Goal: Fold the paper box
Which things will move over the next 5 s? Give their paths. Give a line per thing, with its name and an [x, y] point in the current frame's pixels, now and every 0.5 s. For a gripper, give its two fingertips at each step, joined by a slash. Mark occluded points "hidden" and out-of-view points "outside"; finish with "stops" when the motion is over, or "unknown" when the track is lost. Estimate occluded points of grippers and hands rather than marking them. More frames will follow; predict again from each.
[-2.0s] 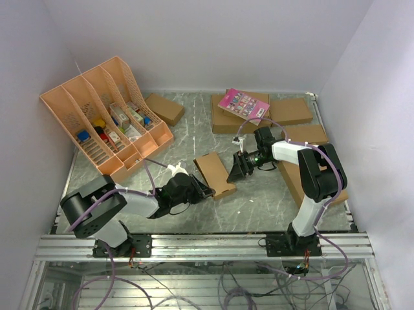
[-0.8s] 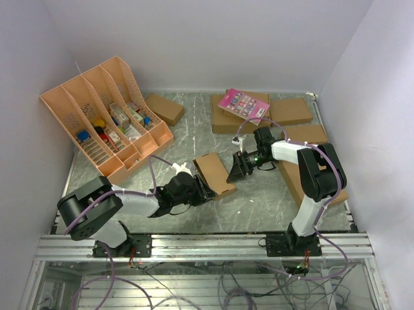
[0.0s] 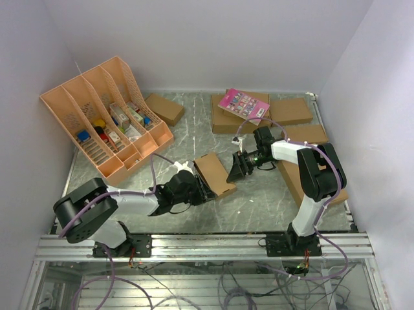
robot's left gripper: [214, 197]/[217, 196] [215, 198]/[218, 196] [218, 198]/[218, 198] [201, 184]/[210, 180] [184, 175]/[195, 169] [190, 167]/[196, 165] [193, 163]/[194, 163] [190, 165]/[194, 162] [193, 166]/[195, 165] [194, 164]/[197, 163] [187, 163]/[195, 159]
robot's right gripper: [227, 181]/[230, 178] [227, 181]/[230, 179] [227, 181]/[230, 178] [227, 181]/[230, 178] [227, 181]/[230, 178] [227, 181]/[230, 178] [226, 181]/[230, 178] [226, 181]/[230, 178] [226, 181]/[230, 178] [226, 181]/[230, 178] [227, 171]/[232, 165]

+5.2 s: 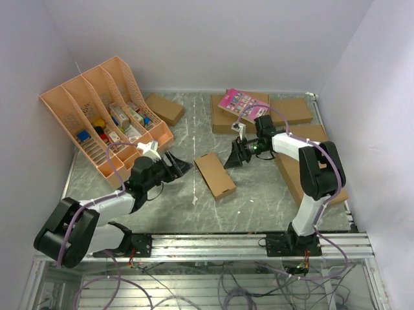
small brown cardboard box: [215, 176] [215, 176] [217, 174] [217, 173] [206, 166] [183, 162] [169, 179] [173, 185] stops
robot's left gripper: [181, 169]/[191, 164] [187, 176]/[197, 169] [201, 175]/[209, 168] [209, 170]/[215, 165] [205, 167]/[213, 164] [174, 153]/[186, 154] [166, 170]/[177, 178] [175, 178]/[190, 192] [163, 163]/[174, 165] [151, 172]/[153, 172] [162, 178]/[163, 177]
robot's right gripper: [224, 167]/[228, 163] [224, 170]/[225, 169] [227, 169]/[228, 168] [228, 168]/[230, 168] [232, 166]/[235, 165] [250, 150]/[254, 147] [251, 150]/[255, 147] [252, 150]/[256, 148] [237, 161]/[237, 160] [197, 191]/[197, 191] [184, 190]/[185, 190]

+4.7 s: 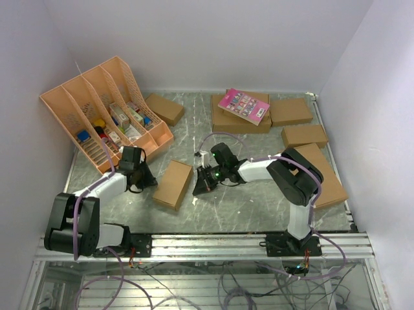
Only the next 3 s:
robot's left gripper: [155, 182]/[156, 182] [162, 177]/[163, 176] [156, 183]/[158, 182] [159, 183]/[160, 182] [151, 180]/[159, 174] [155, 170]/[163, 165] [135, 103]/[153, 101]
robot's right gripper: [193, 194]/[193, 194] [185, 190]/[186, 190] [182, 206]/[182, 205] [177, 207]/[177, 206] [201, 179]/[201, 178] [201, 173]/[201, 173] [241, 106]/[257, 85]

